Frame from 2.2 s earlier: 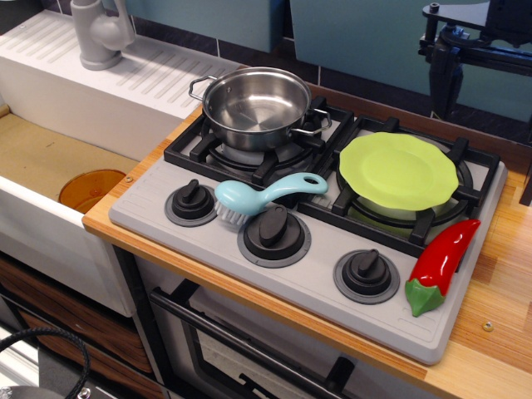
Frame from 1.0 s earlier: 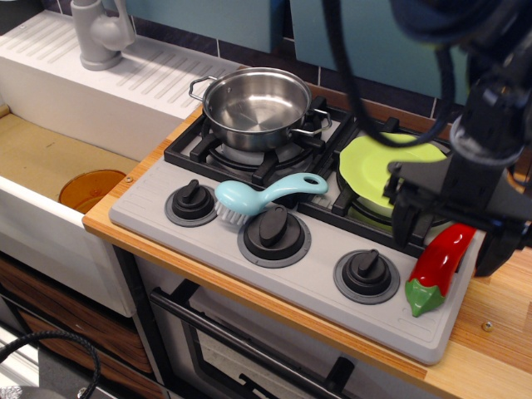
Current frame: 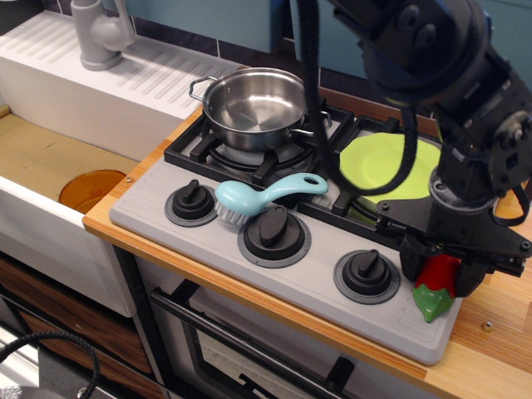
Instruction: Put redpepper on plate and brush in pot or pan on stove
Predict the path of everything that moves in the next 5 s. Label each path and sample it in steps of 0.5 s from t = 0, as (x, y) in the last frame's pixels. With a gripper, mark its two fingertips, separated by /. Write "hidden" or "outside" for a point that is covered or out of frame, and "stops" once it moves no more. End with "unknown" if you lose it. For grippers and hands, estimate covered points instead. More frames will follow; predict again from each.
red chili pepper: (442, 273) (450, 249) (454, 176) (426, 133) (413, 154) (410, 177) stops
black robot gripper: (411, 280)/(461, 296) (416, 259)/(471, 277) (421, 187)/(476, 204) (397, 143)/(445, 159) (380, 158)/(435, 177) (373, 170)/(439, 192) (377, 128)/(448, 150) (369, 101)/(439, 123) (353, 100)/(423, 123) (329, 110)/(397, 136) (296, 117)/(360, 144)

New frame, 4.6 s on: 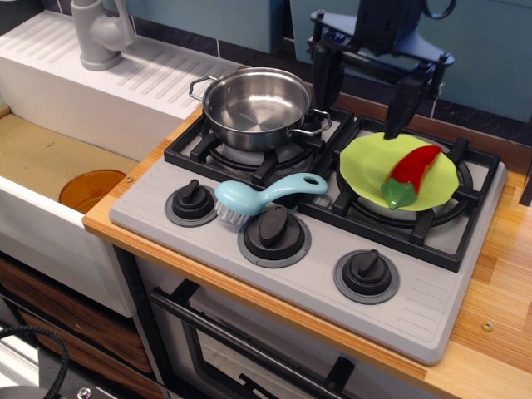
light blue dish brush: (264, 196) (264, 196) (264, 196) (264, 196) (264, 196) (264, 196) (264, 196) (252, 207) (247, 213) (232, 135) (228, 78)
black robot gripper: (322, 111)/(390, 138) (290, 119)/(352, 145) (269, 131)/(327, 158) (269, 149)/(324, 178) (275, 158)/(328, 185) (269, 167)/(321, 192) (268, 171)/(319, 194) (266, 184)/(305, 203) (264, 188)/(300, 206) (254, 115)/(292, 131) (253, 61)/(290, 76)

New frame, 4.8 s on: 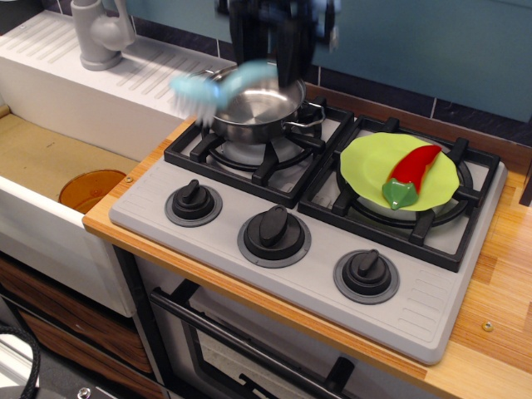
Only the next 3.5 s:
light blue dish brush: (223, 89) (236, 62) (249, 35) (257, 66) (261, 85) stops
black robot gripper: (249, 71)/(288, 86) (261, 47)/(294, 61) (273, 22)/(301, 36) (263, 29)/(302, 43) (263, 38)/(314, 53) (281, 52)/(343, 71) (298, 68)/(363, 83) (288, 75)/(348, 81)

